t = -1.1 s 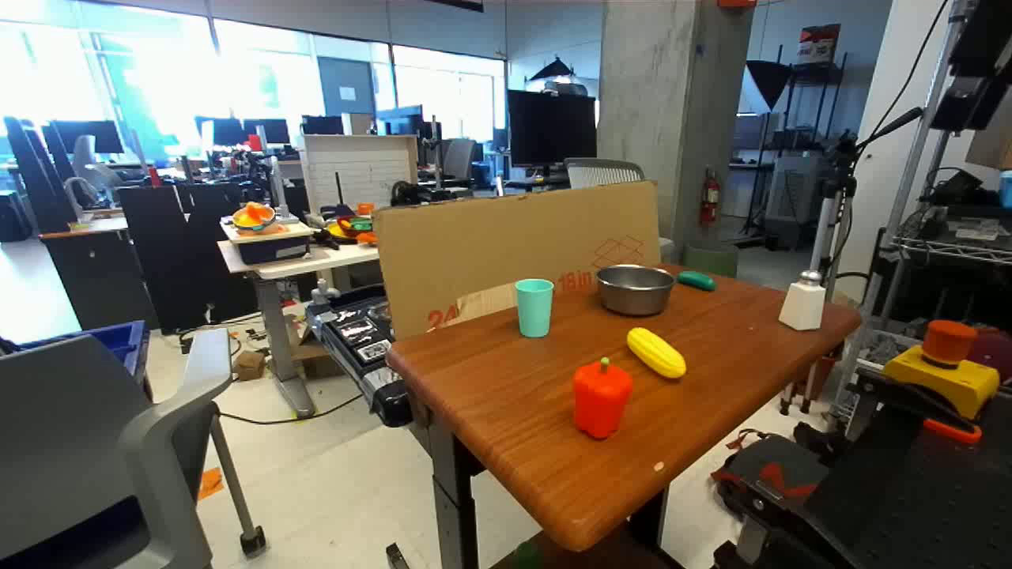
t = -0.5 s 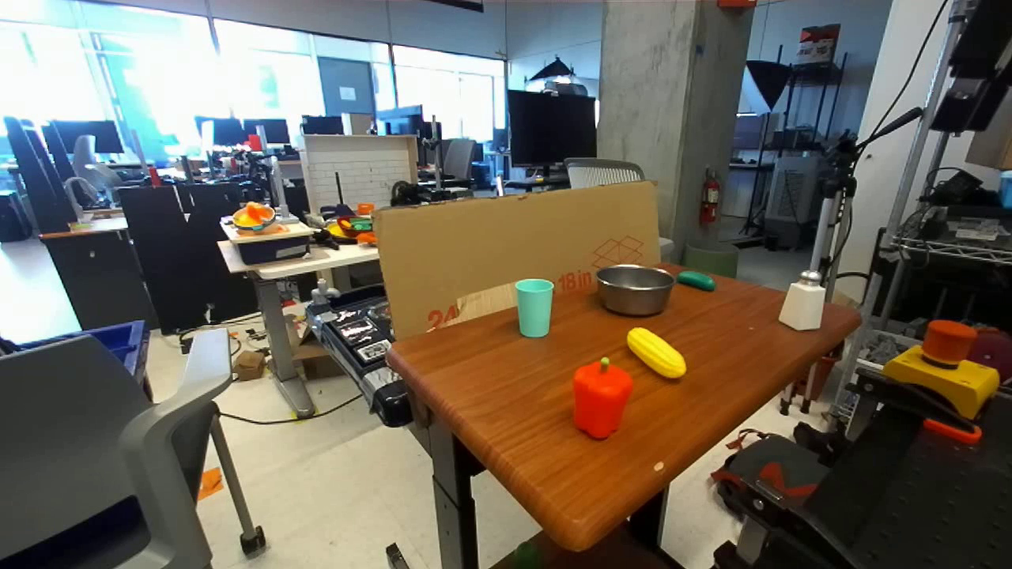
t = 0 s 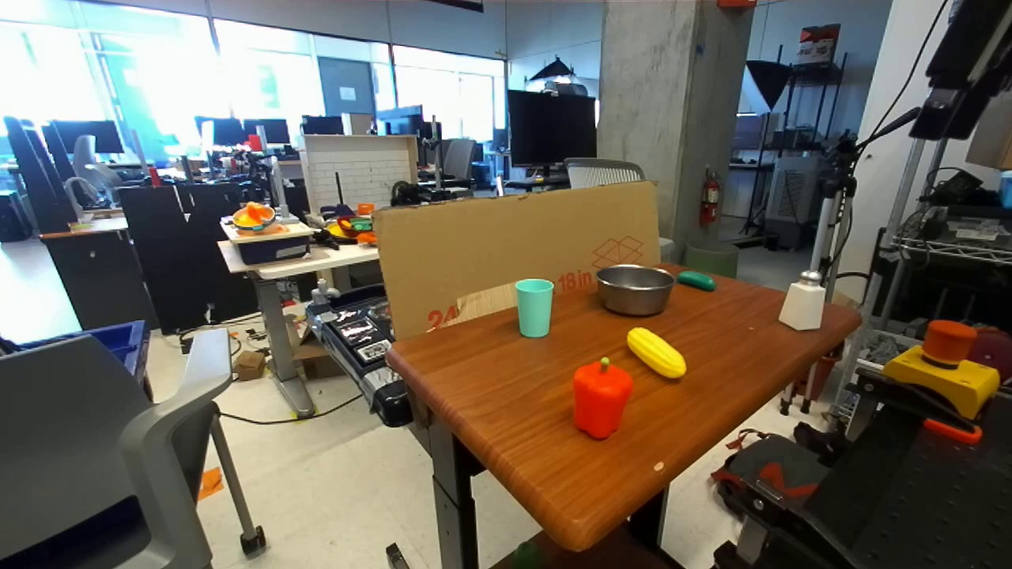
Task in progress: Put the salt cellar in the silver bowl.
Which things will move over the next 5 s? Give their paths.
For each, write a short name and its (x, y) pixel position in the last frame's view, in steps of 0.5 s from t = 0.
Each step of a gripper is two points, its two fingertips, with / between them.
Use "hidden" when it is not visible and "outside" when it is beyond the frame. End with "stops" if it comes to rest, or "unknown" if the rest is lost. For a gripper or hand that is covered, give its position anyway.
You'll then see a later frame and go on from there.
white salt cellar with silver cap: (802, 303) (802, 303) (802, 303) (802, 303) (798, 300) (771, 275) (739, 249) (671, 219) (625, 240) (623, 263) (628, 278)
black two-finger robot gripper: (922, 138)/(955, 138) (856, 193)/(896, 190) (823, 229)/(865, 225) (799, 261)/(841, 256) (776, 287)/(817, 280) (764, 267)/(788, 258) (744, 246)/(754, 235) (679, 216)/(692, 209) (632, 236)/(647, 228) (630, 257)/(643, 249) (632, 276)/(645, 266)

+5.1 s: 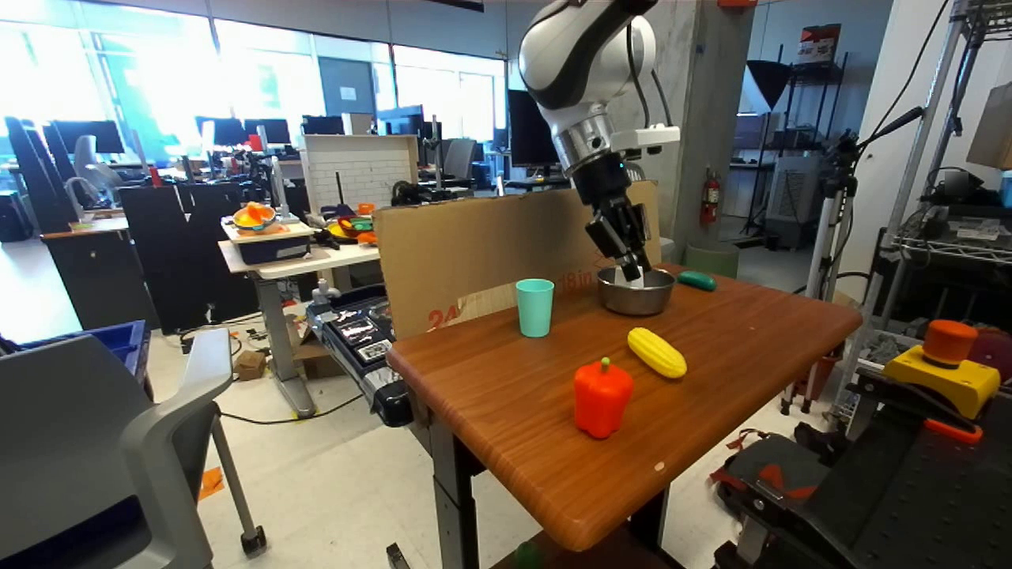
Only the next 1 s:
black two-finger robot gripper: (632, 278)/(645, 269) (626, 275)/(645, 262) (628, 230)/(655, 217)

